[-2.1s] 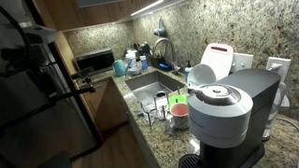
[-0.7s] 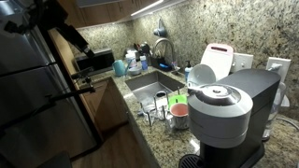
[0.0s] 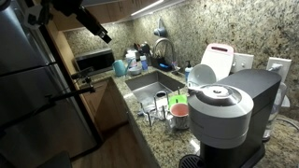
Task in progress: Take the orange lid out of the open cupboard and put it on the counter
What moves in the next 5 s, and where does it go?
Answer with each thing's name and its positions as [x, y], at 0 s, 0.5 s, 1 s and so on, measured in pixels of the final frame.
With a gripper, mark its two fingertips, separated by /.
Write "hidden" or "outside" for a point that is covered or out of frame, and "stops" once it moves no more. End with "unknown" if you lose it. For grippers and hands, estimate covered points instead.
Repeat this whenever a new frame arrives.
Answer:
gripper: [110, 40]/[106, 34] [112, 38]/[108, 31] [126, 22]/[122, 12] [138, 12]/outside outside outside outside outside outside outside outside

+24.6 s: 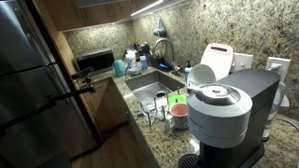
orange lid: hidden hidden hidden hidden hidden hidden hidden hidden [186, 1] [182, 5] [172, 10]
gripper: outside outside outside outside outside outside outside outside outside outside [153, 4]/outside

